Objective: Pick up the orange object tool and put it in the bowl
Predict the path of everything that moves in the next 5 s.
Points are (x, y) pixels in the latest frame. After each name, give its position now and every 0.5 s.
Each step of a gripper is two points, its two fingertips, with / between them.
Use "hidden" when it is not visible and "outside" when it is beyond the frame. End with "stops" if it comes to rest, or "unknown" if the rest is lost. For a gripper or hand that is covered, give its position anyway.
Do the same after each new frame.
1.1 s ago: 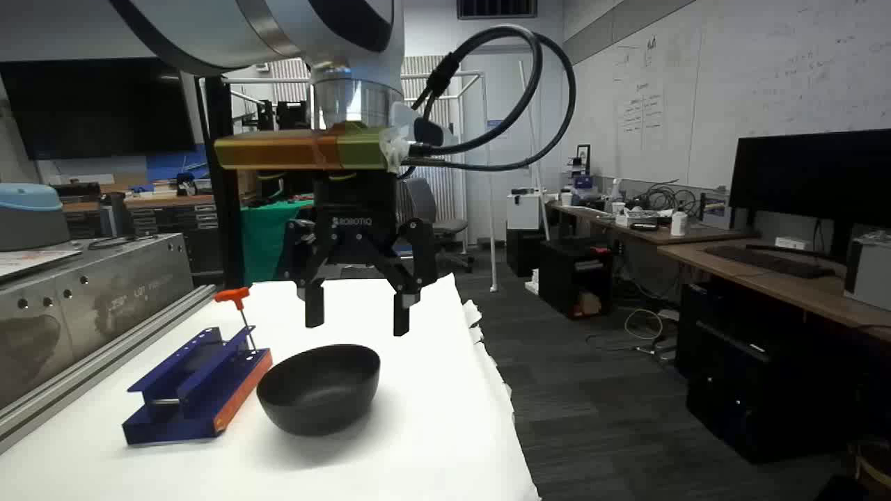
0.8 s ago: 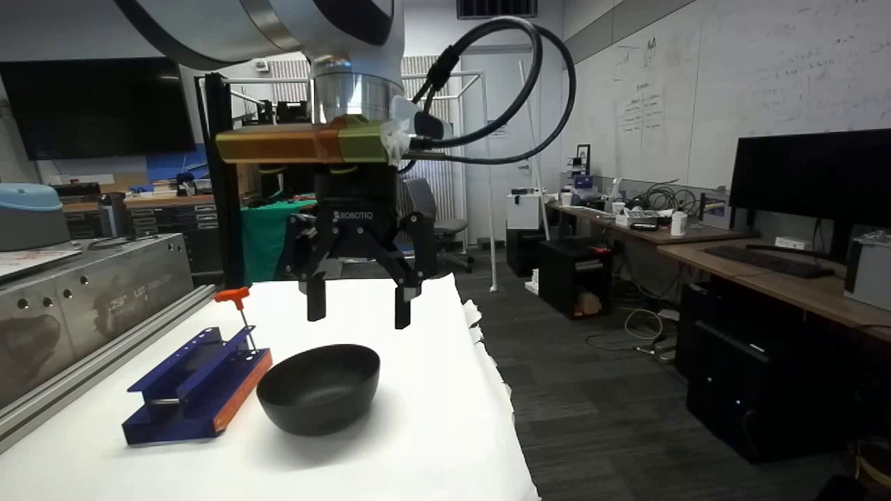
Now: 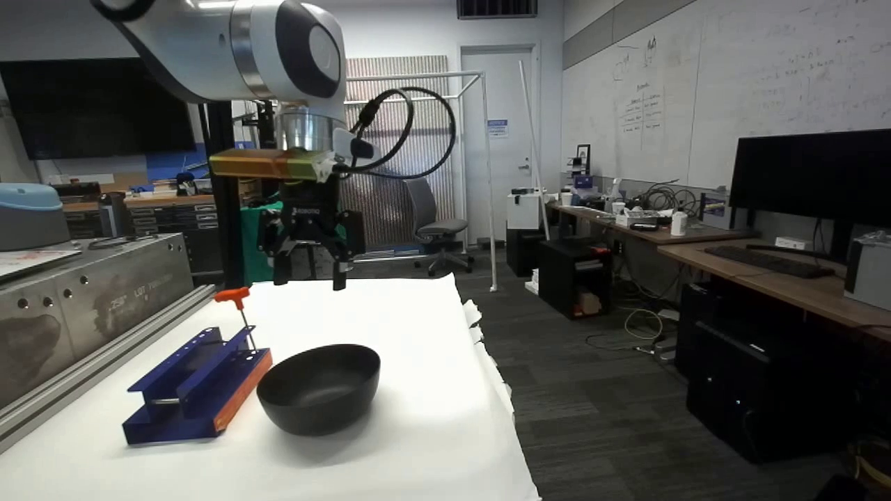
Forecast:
orange T-handle hex key: (239, 315) (239, 315) (239, 315) (239, 315) (239, 315) (239, 315) (239, 316) (240, 314) (256, 305) (285, 294) (313, 283)
gripper: (338, 292)/(284, 287) (312, 302)/(255, 304) (303, 295)/(247, 303) (289, 299)/(236, 309) (272, 302)/(220, 312) (260, 304)/(209, 313) (245, 310)/(220, 315) (244, 308)/(234, 310) (239, 279)/(228, 281) (248, 227)/(238, 229) (318, 251)/(309, 253)

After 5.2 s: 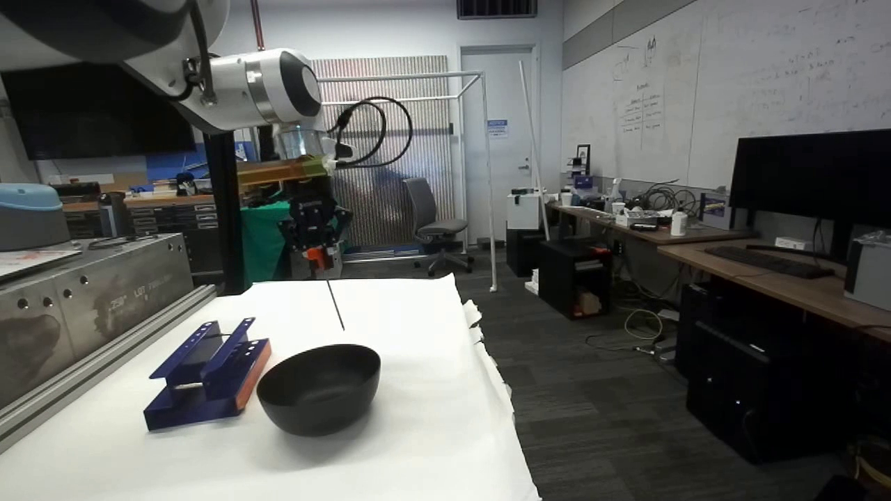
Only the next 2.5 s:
orange T-handle hex key: (324, 278) (323, 298) (322, 318) (322, 334) (338, 352) (343, 357)
gripper: (330, 270)/(322, 271) (320, 280)/(311, 279) (326, 303)/(318, 303) (328, 328)/(320, 326) (336, 338)/(323, 334) (351, 336)/(318, 324)

